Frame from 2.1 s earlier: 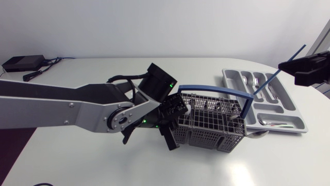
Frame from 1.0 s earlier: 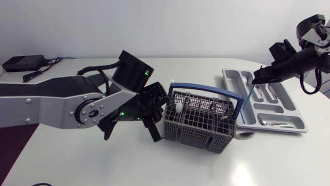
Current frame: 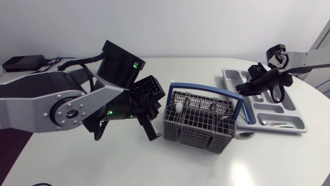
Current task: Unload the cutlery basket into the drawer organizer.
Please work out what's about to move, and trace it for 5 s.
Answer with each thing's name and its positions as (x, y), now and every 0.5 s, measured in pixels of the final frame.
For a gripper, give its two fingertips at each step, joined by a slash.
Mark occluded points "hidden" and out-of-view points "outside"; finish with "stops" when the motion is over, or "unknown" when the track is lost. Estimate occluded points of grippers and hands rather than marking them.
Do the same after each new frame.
blue chopstick: (243, 103) (242, 106) (241, 109) stops
grey cutlery basket with blue handle: (201, 119) (201, 119) (201, 119) (198, 117) (195, 116) (192, 114) (190, 114) (188, 113) (183, 112) stops
white plastic spoon: (179, 115) (179, 115) (179, 115) (176, 114) (173, 113) (170, 113) (168, 113) (167, 113) hidden (160, 112) (160, 112)
large metal spoon: (233, 134) (233, 134) (232, 134) (229, 131) (226, 129) (223, 127) (221, 126) (219, 125) (214, 123) stops
small metal spoon: (220, 125) (220, 125) (219, 124) (216, 121) (213, 118) (210, 116) (208, 115) (206, 114) (202, 113) stops
robot's left gripper: (159, 109)/(160, 112) (160, 111)/(161, 114) (166, 116)/(167, 119) (167, 117)/(169, 121) (167, 117)/(169, 120) (160, 118)/(161, 121) (159, 115)/(160, 118) (159, 115)/(160, 118) (159, 115)/(160, 118) (157, 113)/(160, 118) (151, 103)/(158, 107)
robot's right gripper: (239, 97)/(239, 97) (239, 89)/(250, 88) (248, 97)/(262, 92) (251, 118)/(262, 109) (224, 118)/(235, 111) (206, 106)/(216, 99) (217, 95)/(232, 85) (232, 103)/(234, 102) (214, 104)/(214, 104) (224, 97)/(233, 93) (231, 107)/(242, 102)

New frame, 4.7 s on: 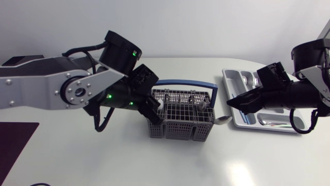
robot's left gripper: (155, 106)/(160, 111) (150, 102)/(157, 106) (151, 105)/(161, 110) (156, 105)/(164, 110) (160, 109)/(163, 111) (162, 107)/(164, 109) (162, 91)/(165, 92) (156, 105)/(163, 110) (154, 105)/(162, 111) (158, 104)/(163, 108) (162, 105)/(162, 105)
robot's right gripper: (226, 104)/(237, 99) (231, 110)/(242, 106) (233, 112)/(243, 107) (233, 113)/(244, 109) (233, 114)/(243, 109) (234, 113)/(244, 108) (235, 111)/(245, 106) (234, 114)/(245, 109) (234, 116)/(245, 111) stops

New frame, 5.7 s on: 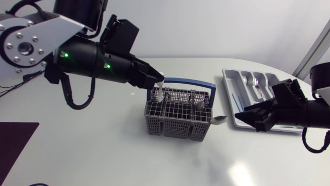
white plastic spoon: (160, 87) (181, 110) (201, 127) (210, 131) (214, 133) (233, 133) (255, 120) (278, 111) (281, 112) (279, 114) (276, 119)
robot's left gripper: (163, 84)/(164, 84) (185, 115)/(185, 116) (205, 132)/(206, 132) (216, 127)/(217, 128) (219, 130)/(219, 131) (202, 81)/(215, 93) (198, 73)/(215, 87) (192, 77)/(209, 92) (188, 79)/(205, 94) (186, 83)/(201, 99) (188, 85)/(204, 103)
robot's right gripper: (234, 116)/(244, 111) (233, 121)/(240, 109) (220, 144)/(222, 122) (211, 145)/(211, 130) (210, 138)/(210, 136) (225, 140)/(225, 140) (252, 126)/(252, 126) (274, 114)/(274, 114) (287, 111)/(287, 111) (277, 116)/(277, 116) (276, 120)/(276, 119)

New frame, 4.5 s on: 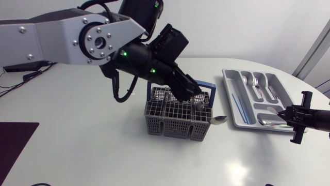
grey cutlery basket with blue handle: (179, 110) (179, 110) (179, 110) (179, 110) (179, 110) (179, 110) (179, 110) (178, 109) (176, 107) (175, 106) (174, 104)
white plastic spoon: (279, 114) (276, 119) stops
large metal spoon: (208, 122) (208, 122) (208, 122) (208, 122) hidden hidden hidden hidden (208, 108) (207, 103) (206, 97)
small metal spoon: (198, 112) (198, 112) (198, 112) hidden hidden hidden hidden hidden (195, 107) (193, 106) (192, 104)
robot's left gripper: (186, 83)/(201, 99) (188, 85)/(204, 103) (193, 86)/(206, 110) (212, 106)/(217, 134) (219, 112)/(224, 135) (221, 117)/(225, 134) (221, 119)/(223, 123) (220, 115)/(221, 117) (221, 100)/(222, 101) (220, 99)/(221, 100) (216, 83)/(218, 83)
robot's right gripper: (277, 116)/(277, 116) (276, 120)/(276, 119) (277, 126)/(280, 111) (266, 127)/(275, 109) (259, 128)/(269, 109) (254, 128)/(265, 110) (253, 127)/(265, 108) (254, 128)/(266, 109) (250, 128)/(262, 109) (240, 127)/(252, 108) (218, 125)/(227, 108)

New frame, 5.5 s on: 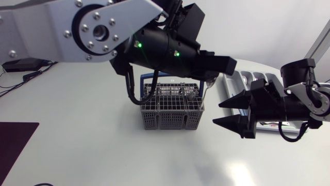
large metal spoon: (206, 92) (209, 97) (213, 105) (214, 107) (225, 104) (250, 73) (254, 75) (256, 78) (256, 82) (255, 86) (255, 87)
robot's left gripper: (216, 80)/(218, 80) (218, 87)/(220, 88) (222, 99)/(223, 100) (222, 101)/(223, 102) (208, 76)/(225, 87) (184, 72)/(206, 87) (177, 81)/(198, 97) (174, 79)/(196, 96) (174, 79)/(196, 96) (174, 84)/(193, 104) (172, 92)/(185, 115)
robot's right gripper: (212, 122)/(219, 106) (215, 127)/(218, 107) (208, 123)/(208, 110) (209, 117)/(209, 115) (221, 112)/(221, 112) (248, 77)/(248, 77) (255, 76)/(255, 76) (253, 81)/(253, 81) (249, 85)/(257, 85) (247, 73)/(260, 73) (228, 81)/(240, 79)

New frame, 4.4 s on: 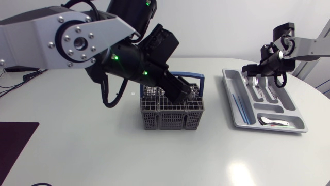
small metal spoon: (190, 103) (190, 103) (190, 103) (190, 103) (190, 103) (191, 102) (193, 94) (206, 83) (251, 87) (266, 98) (272, 110)
robot's left gripper: (172, 82)/(192, 100) (173, 91)/(187, 114) (168, 94)/(181, 116) (162, 97)/(174, 116) (159, 100)/(171, 120) (158, 102)/(170, 121) (158, 102)/(170, 121) (158, 102)/(170, 121) (156, 98)/(168, 119) (153, 97)/(166, 117) (150, 96)/(162, 117)
robot's right gripper: (248, 77)/(261, 77) (233, 81)/(245, 80) (207, 87)/(218, 83) (190, 97)/(200, 94) (186, 100)/(194, 97) (188, 96)/(189, 96) (189, 89)/(189, 89) (203, 70)/(203, 70) (248, 78)/(248, 78) (278, 106)/(278, 106) (278, 116)/(278, 116)

